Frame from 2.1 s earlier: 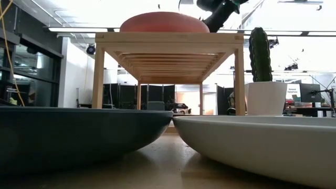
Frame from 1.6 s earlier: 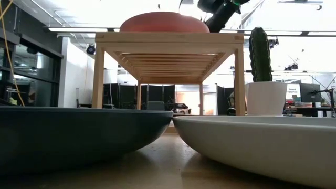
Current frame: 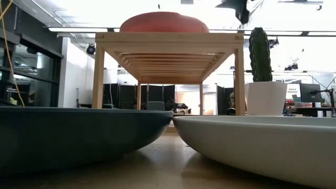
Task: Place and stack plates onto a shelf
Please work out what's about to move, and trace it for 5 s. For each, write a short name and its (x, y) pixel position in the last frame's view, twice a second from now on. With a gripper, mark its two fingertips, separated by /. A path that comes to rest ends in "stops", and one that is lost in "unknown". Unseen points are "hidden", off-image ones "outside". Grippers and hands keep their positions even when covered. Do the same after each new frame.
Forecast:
robot's right gripper: outside/(213, 7) outside outside outside outside outside outside stops

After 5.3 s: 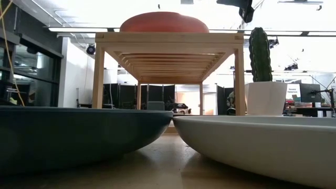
dark grey plate: hidden (148, 2) (162, 10) (171, 16) (169, 19) (166, 21) stops
robot's left gripper: outside (140, 8)/(140, 8) (138, 31)/(138, 30) (138, 31)/(138, 30) (140, 30)/(143, 26) (135, 17)/(140, 8) outside outside outside outside outside
robot's right gripper: outside/(217, 0) outside/(217, 0) outside/(217, 0) outside/(218, 5) outside/(218, 5) outside outside outside outside outside outside

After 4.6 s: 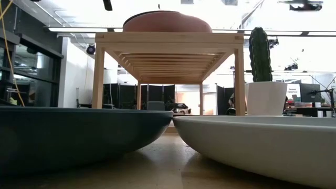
white plate: (268, 147) (268, 147) (268, 147) (268, 147) (266, 145) hidden hidden hidden hidden (176, 7) hidden
robot's right gripper: outside outside outside outside outside outside outside outside outside outside (187, 46)/(187, 46)

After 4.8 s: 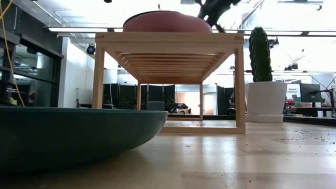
robot's left gripper: outside outside outside outside outside outside outside outside outside (14, 9)/outside (5, 104)/(12, 97)
robot's right gripper: (189, 29)/(189, 29) (184, 55)/(184, 55) (187, 58)/(187, 58) (185, 57)/(188, 59) (192, 42)/(197, 48) (224, 30)/(228, 38) outside outside outside outside/(222, 0) outside/(222, 3)

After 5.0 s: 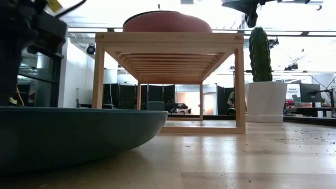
dark green plate: (67, 138) (67, 138) (61, 134) (51, 128) hidden hidden (162, 11) (162, 10) (162, 11) (162, 15) (163, 19)
robot's left gripper: (4, 101)/(11, 94) (23, 110)/(32, 104) (5, 130)/(14, 125) outside outside (130, 22)/(130, 22) (135, 28)/(135, 28) stops

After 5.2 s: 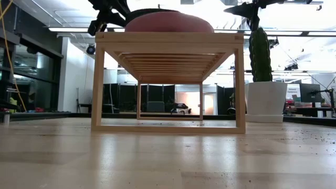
robot's left gripper: (134, 30)/(136, 27) (129, 13)/(132, 5) outside outside outside outside outside (90, 9)/(90, 9) (90, 15)/(90, 15) (88, 56)/(88, 56) (89, 55)/(89, 55)
robot's right gripper: outside/(222, 9) outside/(222, 7) outside stops

